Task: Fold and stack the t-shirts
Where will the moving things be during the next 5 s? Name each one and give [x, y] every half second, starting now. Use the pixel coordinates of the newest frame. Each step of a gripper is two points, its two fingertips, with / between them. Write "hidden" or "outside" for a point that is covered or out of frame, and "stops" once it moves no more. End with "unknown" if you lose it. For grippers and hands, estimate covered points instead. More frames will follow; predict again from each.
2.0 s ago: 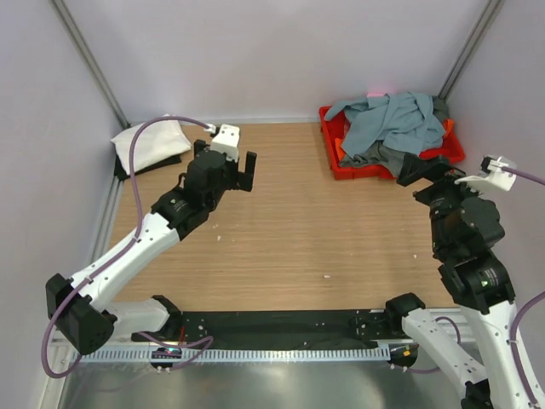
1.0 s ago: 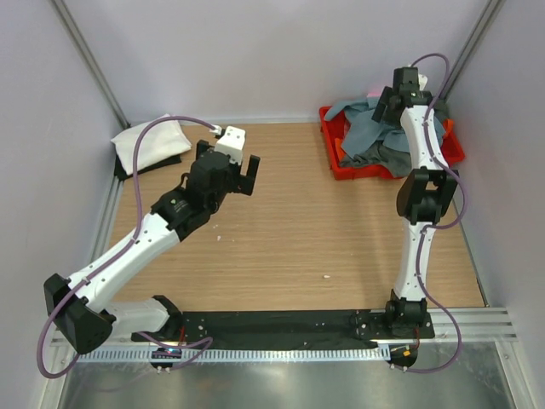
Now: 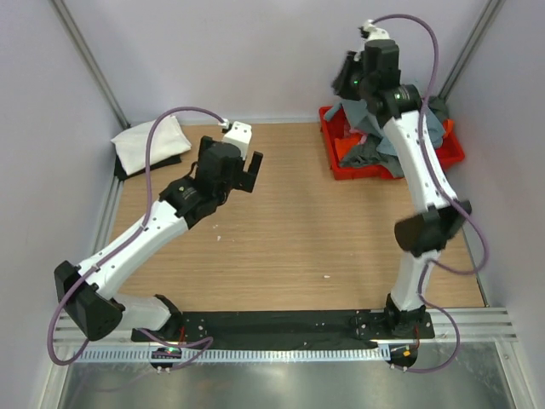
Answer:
blue-grey t-shirt: [390, 118] [354, 156] [358, 153] [362, 153] [362, 153] [384, 137] [387, 173] [387, 173] [387, 172] [386, 172] [371, 174]
robot's left gripper: [216, 160]/[249, 170] [187, 218]/[220, 214] [196, 250]/[225, 243] [170, 248]/[200, 241] [168, 251]/[197, 245] [185, 248]/[214, 242] [257, 227]/[285, 224] [332, 193]/[356, 191] [340, 188]/[359, 183] [348, 185]/[348, 185] [315, 115]/[315, 115]
robot's right gripper: [335, 82]/[341, 83] [321, 166]/[349, 172] [297, 223]/[326, 224] [287, 220]/[314, 216] [309, 222]/[309, 222] [395, 141]/[395, 142] [422, 189]/[423, 190] [411, 216]/[412, 216] [403, 214]/[404, 214] [404, 213]/[404, 213] [420, 207]/[420, 208]

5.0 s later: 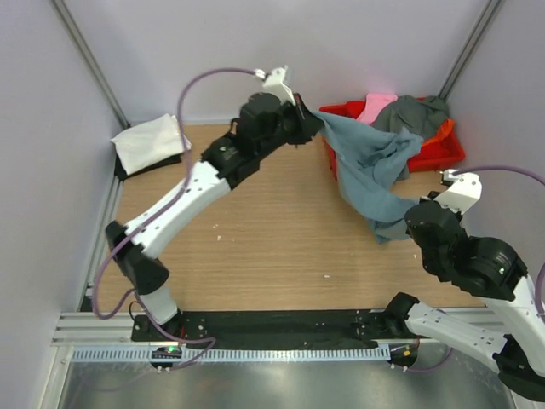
blue-grey t-shirt: [376, 172] [279, 214] [262, 236] [270, 222] [265, 230] [264, 232] [264, 230] [260, 219] [256, 210] stops
robot's left gripper: [321, 121]/[321, 121] [182, 120]/[182, 120] [142, 169]/[142, 170] [148, 143]/[149, 143] [167, 150]/[192, 146] [150, 179]/[183, 170] [170, 213]/[196, 201] [176, 188]/[200, 178] [168, 175]/[194, 169] [203, 227]/[230, 225] [249, 267]/[268, 274]
robot's right gripper: [418, 209]/[419, 209] [426, 197]/[427, 197] [422, 202]/[423, 202] [407, 142]/[407, 142] [320, 144]/[345, 142] [319, 145]/[349, 145] [290, 176]/[313, 175] [284, 156]/[307, 156] [282, 148]/[304, 150] [291, 136]/[318, 138] [320, 196]/[348, 198]

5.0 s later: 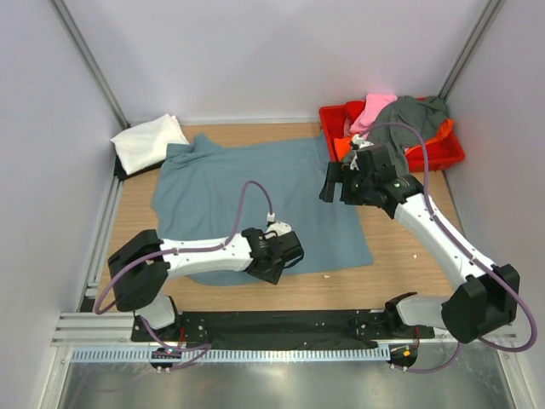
robot's left gripper: [250, 268]/[269, 276] [257, 274]/[269, 279] [257, 276]/[268, 281] [262, 276]/[266, 278] [263, 273]/[263, 273] [244, 301]/[244, 301] [223, 326]/[223, 326] [221, 322]/[221, 322] [216, 316]/[216, 316] [216, 313]/[216, 313] [218, 303]/[218, 303]
robot's right gripper: [321, 196]/[349, 198] [325, 202]/[353, 204] [325, 204]/[354, 205] [326, 206]/[354, 206] [326, 210]/[355, 210] [326, 211]/[354, 211] [328, 210]/[356, 211] [364, 224]/[390, 242] [360, 248]/[378, 269] [366, 256]/[369, 259] [367, 252]/[368, 252]

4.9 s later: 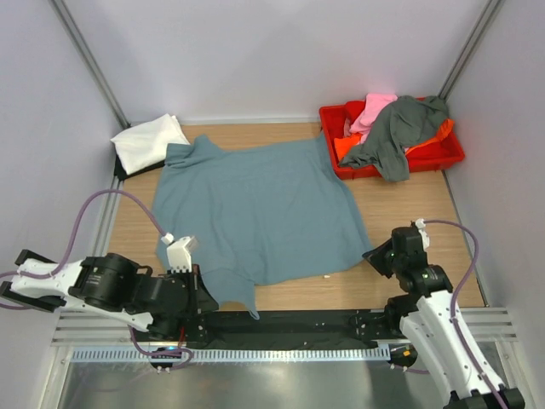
robot's left gripper: [218, 305]/[218, 305] [216, 281]/[217, 281] [219, 247]/[219, 247] [159, 218]/[159, 218] [171, 208]/[171, 208] [170, 196]/[173, 195] [159, 226]/[188, 212] [182, 280]/[205, 259] [180, 294]/[194, 275] [177, 259]/[177, 259] [165, 252]/[166, 251]
robot's right gripper: [365, 255]/[365, 256] [369, 246]/[369, 247] [361, 211]/[361, 211] [357, 196]/[358, 196] [350, 191]/[350, 191] [336, 179]/[355, 188] [344, 203]/[369, 215] [343, 213]/[365, 228] [348, 214]/[351, 216] [356, 233]/[357, 233] [364, 252]/[364, 253]

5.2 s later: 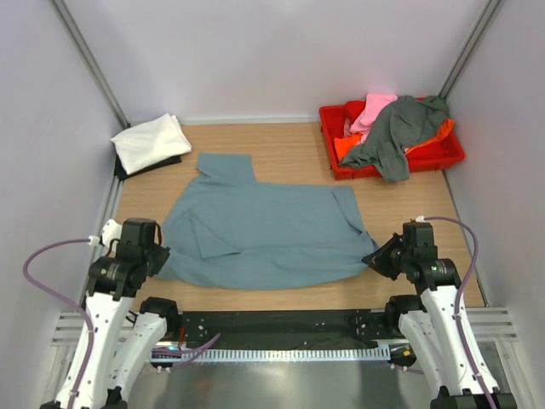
blue-grey t-shirt: [259, 232] [262, 237] [262, 237] [262, 237] [263, 236] [266, 230] [291, 217] [293, 216] [292, 217] [281, 219] [274, 225]
robot's left gripper: [162, 256]/[164, 254] [164, 254]/[176, 241] [181, 258]/[181, 258] [180, 271]/[181, 271] [180, 272]/[181, 272] [181, 272]/[181, 272] [181, 271]/[181, 271] [198, 247]/[207, 234] [209, 235]/[209, 235] [179, 245]/[179, 244] [161, 245]/[161, 244]
robot's right gripper: [364, 261]/[365, 261] [363, 235]/[379, 250] [246, 221]/[252, 220] [206, 257]/[210, 255] [199, 267]/[201, 266] [209, 246]/[210, 246] [247, 206]/[250, 206] [247, 208]/[250, 208] [248, 210]/[251, 209] [265, 189]/[268, 188] [274, 207]/[292, 203]

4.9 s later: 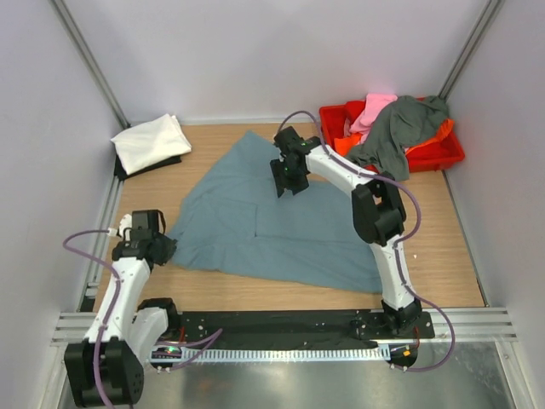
blue-grey t-shirt: [277, 223] [265, 230] [261, 234] [262, 236] [262, 239] [262, 239] [262, 239] [262, 239] [267, 239] stops
robot's left gripper: [171, 250]/[171, 250] [142, 252]/[156, 225] [188, 248]/[201, 230] [189, 267]/[203, 248] [183, 236]/[202, 217] [173, 236]/[198, 223] [172, 235]/[197, 222] [172, 235]/[197, 222] [174, 236]/[199, 224] [183, 233]/[206, 221] [199, 234]/[219, 220]
robot's right gripper: [278, 196]/[292, 193] [271, 233]/[291, 227] [281, 242]/[302, 241] [294, 253]/[316, 253] [318, 206]/[339, 207] [336, 207]/[353, 207] [346, 206]/[354, 206] [357, 203]/[358, 203] [377, 199]/[397, 202] [375, 183]/[403, 193] [305, 211]/[328, 215]

